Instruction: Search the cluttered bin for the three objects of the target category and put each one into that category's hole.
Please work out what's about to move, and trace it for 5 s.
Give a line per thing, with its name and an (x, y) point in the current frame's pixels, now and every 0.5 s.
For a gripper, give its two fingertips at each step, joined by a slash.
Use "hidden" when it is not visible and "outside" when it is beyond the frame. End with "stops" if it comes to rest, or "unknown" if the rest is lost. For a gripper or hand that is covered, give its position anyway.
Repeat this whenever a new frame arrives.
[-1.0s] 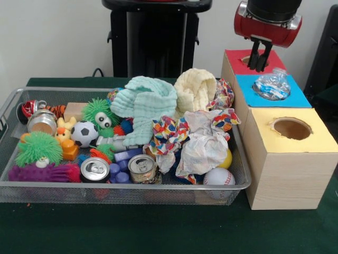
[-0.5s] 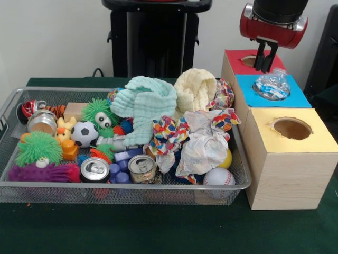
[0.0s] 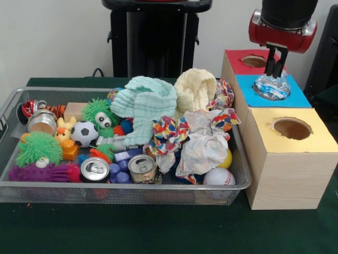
gripper: (269, 77)/(269, 77) (275, 91)/(275, 91) (273, 91)/(273, 91) (269, 89)/(269, 89) (265, 91)/(265, 91) (275, 92)/(275, 92) (275, 93)/(275, 93) (269, 93)/(269, 93) (260, 92)/(260, 92) (254, 91)/(254, 91) (247, 91)/(247, 91)

